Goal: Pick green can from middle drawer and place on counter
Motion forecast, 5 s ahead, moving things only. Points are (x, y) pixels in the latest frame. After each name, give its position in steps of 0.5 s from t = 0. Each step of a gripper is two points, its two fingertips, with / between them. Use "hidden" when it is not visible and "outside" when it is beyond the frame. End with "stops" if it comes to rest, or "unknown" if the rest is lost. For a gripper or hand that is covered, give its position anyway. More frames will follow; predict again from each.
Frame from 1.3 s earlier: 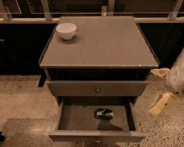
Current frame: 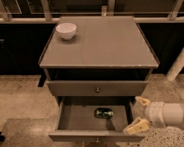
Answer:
robot gripper: (136, 98)/(124, 132) (130, 103)/(117, 134) (130, 105)/(115, 135) (130, 107)/(114, 134) (129, 106)/(113, 131) (128, 106)/(111, 130) (121, 105)/(106, 129) (113, 103)/(100, 126) (108, 100)/(95, 122) (104, 99)/(92, 121) (103, 100)/(91, 123)

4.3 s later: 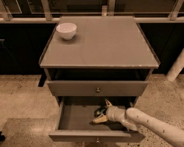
green can: (105, 113) (104, 113) (104, 114) (103, 114) (103, 114) (103, 115) (103, 115) (106, 113) (113, 112) (120, 112) (122, 111)
robot gripper: (106, 99)/(93, 121) (103, 100)/(91, 122) (102, 101)/(91, 125) (100, 103)/(91, 122) (97, 106)/(92, 119) (97, 107)/(92, 119) (96, 108)/(92, 119) (101, 106)/(97, 115) (108, 104)/(104, 113) (115, 102)/(112, 110) (117, 101)/(114, 109)

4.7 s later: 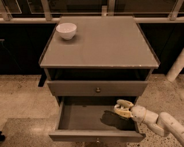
green can: (122, 112) (122, 111) (122, 111) (125, 110) (127, 108) (129, 105) (138, 102) (152, 95) (158, 77) (158, 56) (150, 44)
robot gripper: (117, 101)/(114, 109) (116, 101)/(114, 109) (116, 100)/(113, 109) (117, 99)/(113, 108) (118, 96)/(114, 106) (119, 94)/(115, 103) (127, 90)/(123, 101) (141, 82)/(136, 96) (146, 65)/(141, 79) (146, 45)/(143, 61) (139, 33)/(136, 49)

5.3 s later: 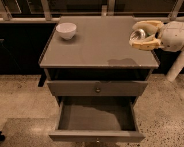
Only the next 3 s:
green can: (143, 39) (135, 38) (130, 39) (128, 42) (126, 45) (127, 44) (126, 43)
robot gripper: (133, 27)/(130, 42) (126, 27)/(122, 40) (120, 28)/(116, 40) (119, 31)/(115, 42) (117, 34)/(114, 44) (118, 33)/(114, 44) (118, 30)/(113, 44)

